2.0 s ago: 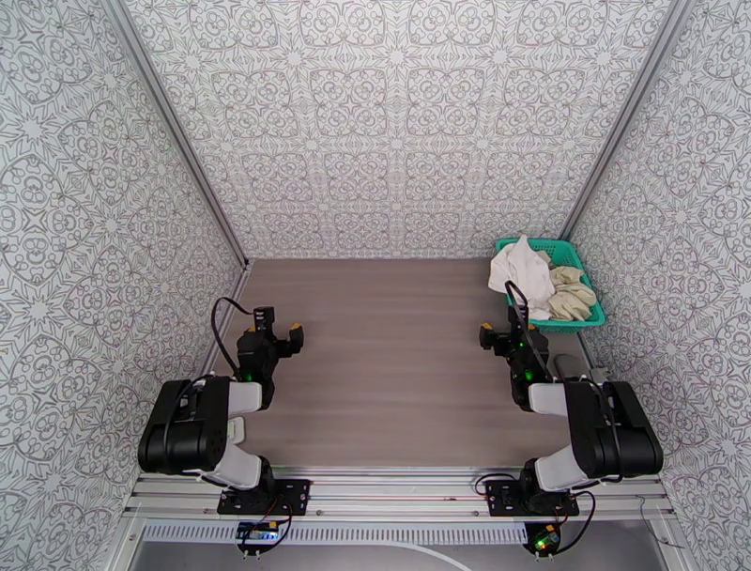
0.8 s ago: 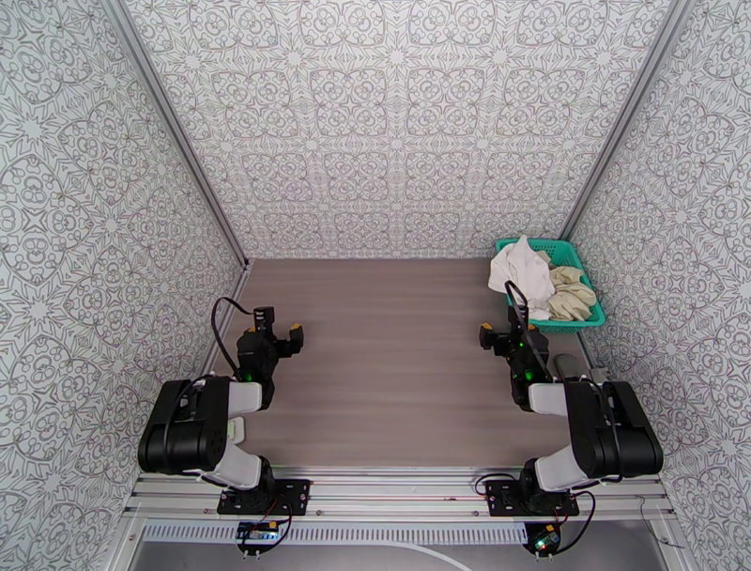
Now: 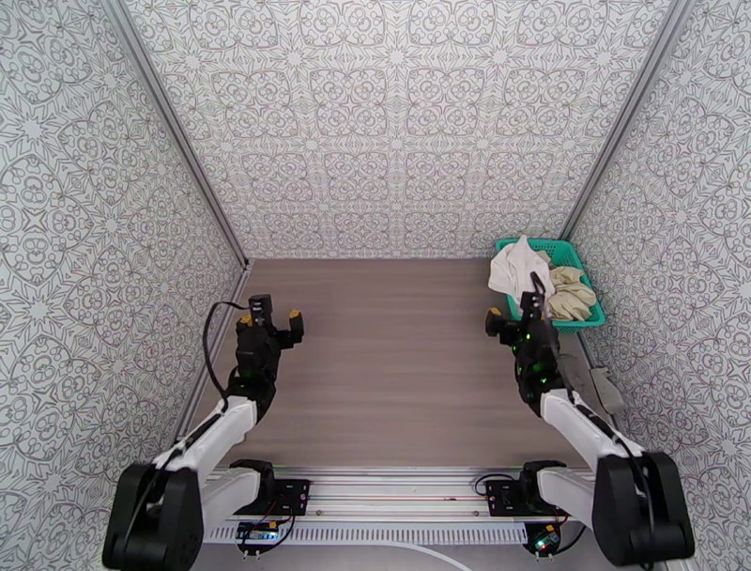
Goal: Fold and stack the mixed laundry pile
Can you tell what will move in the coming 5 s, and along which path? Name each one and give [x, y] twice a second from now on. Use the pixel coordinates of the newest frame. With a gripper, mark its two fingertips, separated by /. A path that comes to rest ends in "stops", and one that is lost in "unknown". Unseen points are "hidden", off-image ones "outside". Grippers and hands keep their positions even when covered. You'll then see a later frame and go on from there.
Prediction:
white t-shirt: [522, 277] [522, 277] [522, 277] [522, 277] [522, 277] [509, 274] [428, 297] [408, 351] [406, 363] [406, 363] [399, 357]
left gripper: [245, 316]/[295, 310] [310, 307]/[344, 316] [354, 315]/[379, 334] [358, 317]/[381, 337] [358, 317]/[381, 337] [355, 316]/[379, 336] [343, 309]/[369, 329] [345, 334]/[369, 351] [367, 343]/[378, 365] [385, 345]/[383, 355] [383, 331]/[380, 337]
right gripper: [493, 309]/[541, 314] [496, 289]/[535, 280] [532, 267]/[554, 258] [528, 267]/[547, 263] [526, 271]/[532, 269] [512, 232]/[516, 228] [465, 223]/[469, 218] [447, 295]/[459, 287] [444, 348]/[465, 336] [447, 385]/[461, 369] [453, 374]/[464, 356]

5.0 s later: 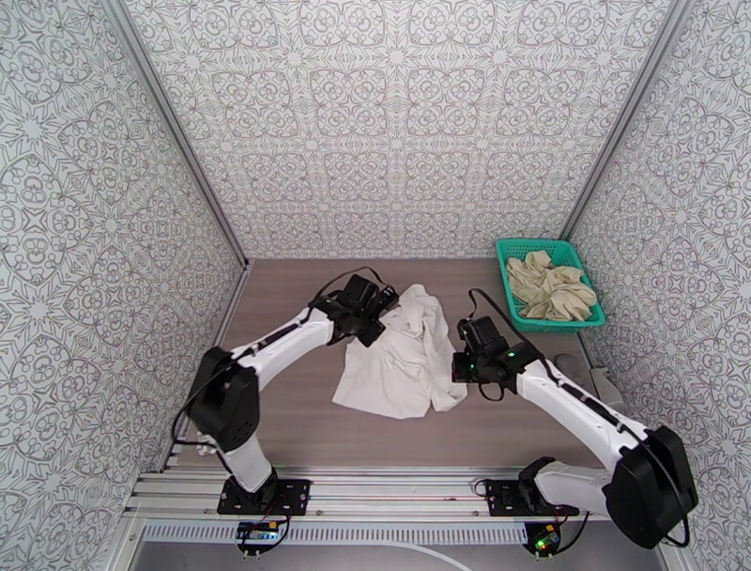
white t-shirt: [399, 357] [393, 357] [392, 360] [394, 356] [402, 341] [417, 311] [419, 377] [419, 387] [420, 383] [422, 379] [422, 329]
left gripper: [383, 331]/[380, 337] [383, 335]/[379, 342] [380, 349]/[378, 354] [373, 340]/[371, 345] [361, 322]/[359, 327] [344, 289]/[343, 295] [354, 335]/[356, 339] [338, 372]/[357, 386] [341, 384]/[354, 395] [349, 390]/[351, 395] [315, 299]/[320, 305]
right gripper: [453, 374]/[464, 356] [425, 396]/[437, 377] [446, 396]/[449, 391] [469, 361]/[471, 356] [492, 314]/[495, 309] [516, 251]/[520, 243] [473, 290]/[478, 287] [470, 306]/[487, 299] [472, 327]/[486, 322] [474, 350]/[480, 349] [517, 289]/[522, 283]

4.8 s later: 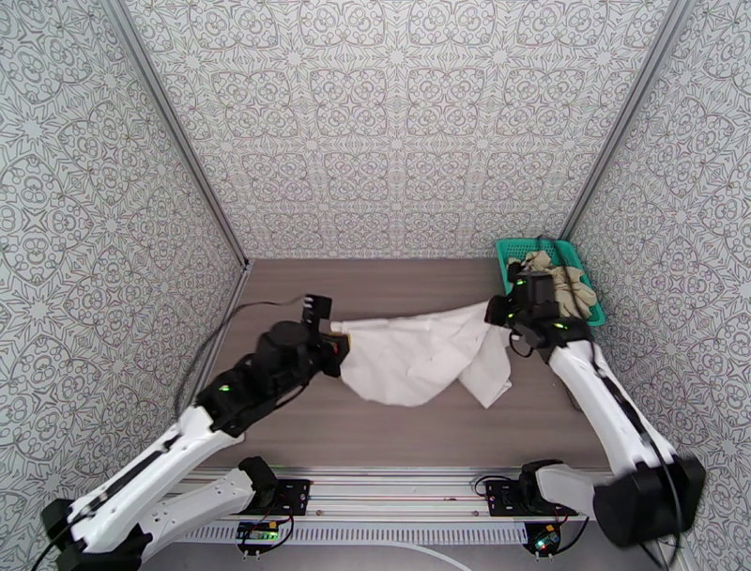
white t-shirt: [426, 354] [415, 293] [405, 331] [400, 345] [400, 345] [400, 345] [401, 337] [402, 331] [398, 334] [395, 338] [393, 342]
left gripper: [346, 335]/[350, 341] [269, 244]/[276, 251] [313, 224]/[316, 230] [320, 287]/[340, 300] [332, 363]/[354, 377] [344, 406]/[360, 422] [350, 382]/[360, 391] [350, 352]/[354, 357] [324, 304]/[328, 310] [298, 257]/[302, 262] [285, 228]/[291, 234]
right gripper: [486, 314]/[489, 309] [564, 253]/[571, 243] [479, 262]/[482, 257] [456, 305]/[476, 295] [473, 368]/[492, 360] [469, 378]/[487, 379] [473, 369]/[484, 368] [479, 353]/[484, 350] [493, 312]/[498, 309] [507, 272]/[512, 267] [509, 247]/[515, 242]

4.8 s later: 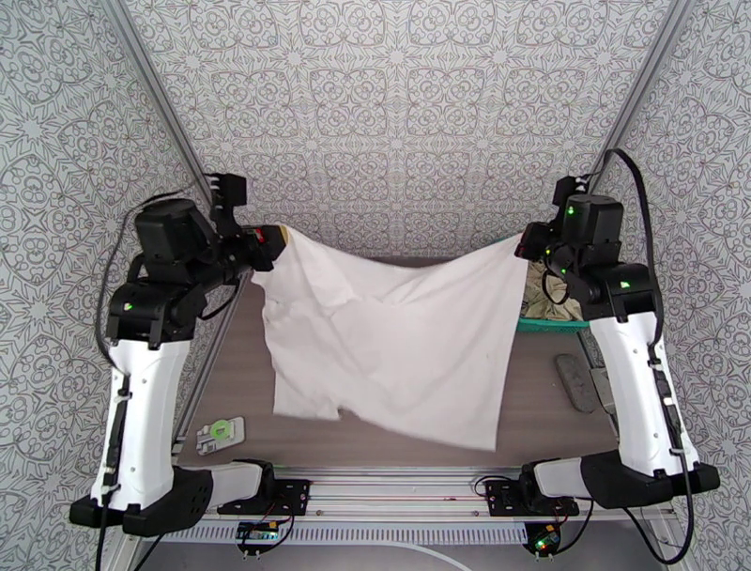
white t-shirt: [393, 340] [392, 345] [391, 351] [388, 357] [380, 361] [380, 358] [383, 339] stops
left gripper: [283, 228]/[286, 234] [288, 229]/[298, 235] [294, 230]/[311, 236] [303, 248]/[325, 254] [317, 293]/[343, 300] [325, 313]/[346, 323] [329, 290]/[347, 298] [313, 318]/[333, 324] [290, 363]/[313, 368] [282, 398]/[303, 401] [285, 411]/[304, 401]
right gripper: [515, 248]/[520, 242] [500, 245]/[508, 241] [485, 242]/[496, 240] [471, 254]/[486, 252] [456, 288]/[477, 284] [446, 313]/[466, 314] [448, 287]/[465, 291] [459, 310]/[477, 315] [473, 349]/[494, 354] [482, 368]/[502, 378] [485, 382]/[505, 396]

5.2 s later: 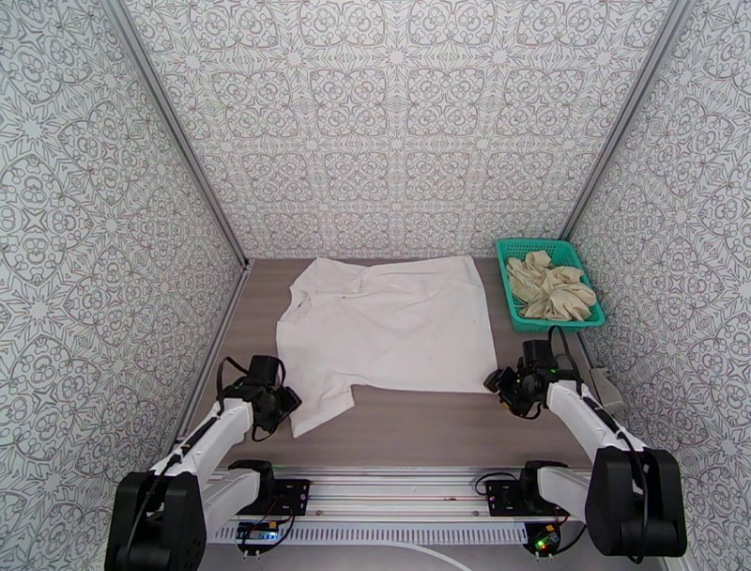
white t-shirt: [384, 334] [384, 333] [384, 332] [384, 332] [388, 316] [390, 326] [388, 309] [371, 185] [388, 280] [384, 337] [384, 342]
left gripper: [284, 415]/[300, 404] [292, 413]/[305, 398] [296, 391]/[313, 382] [303, 394]/[312, 387] [298, 332]/[303, 335] [278, 244]/[283, 248] [258, 159]/[263, 165] [234, 110]/[240, 115] [299, 289]/[303, 294] [306, 384]/[311, 388] [307, 362]/[316, 363]
right gripper: [485, 385]/[503, 405] [486, 389]/[497, 403] [483, 375]/[498, 391] [485, 375]/[498, 392] [497, 340]/[501, 345] [521, 267]/[525, 266] [537, 195]/[542, 189] [527, 143]/[533, 137] [498, 295]/[502, 298] [497, 358]/[501, 363] [487, 349]/[495, 353]

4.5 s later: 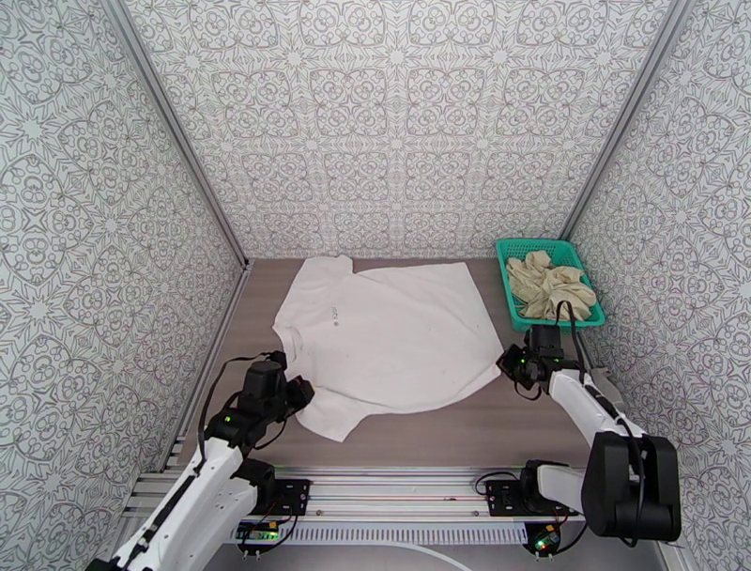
left gripper: [306, 390]/[311, 394] [307, 360]/[317, 361] [308, 331]/[322, 328] [308, 302]/[327, 296] [308, 288]/[319, 284] [305, 278]/[316, 273] [300, 298]/[317, 289] [303, 336]/[319, 320] [307, 330]/[322, 316] [307, 330]/[322, 317] [298, 360]/[315, 347]
right gripper: [498, 362]/[501, 367] [486, 349]/[494, 352] [474, 335]/[487, 337] [463, 323]/[481, 323] [456, 317]/[474, 318] [407, 362]/[416, 353] [350, 429]/[346, 408] [341, 445]/[337, 424] [351, 444]/[348, 426] [362, 449]/[360, 429] [422, 387]/[433, 371]

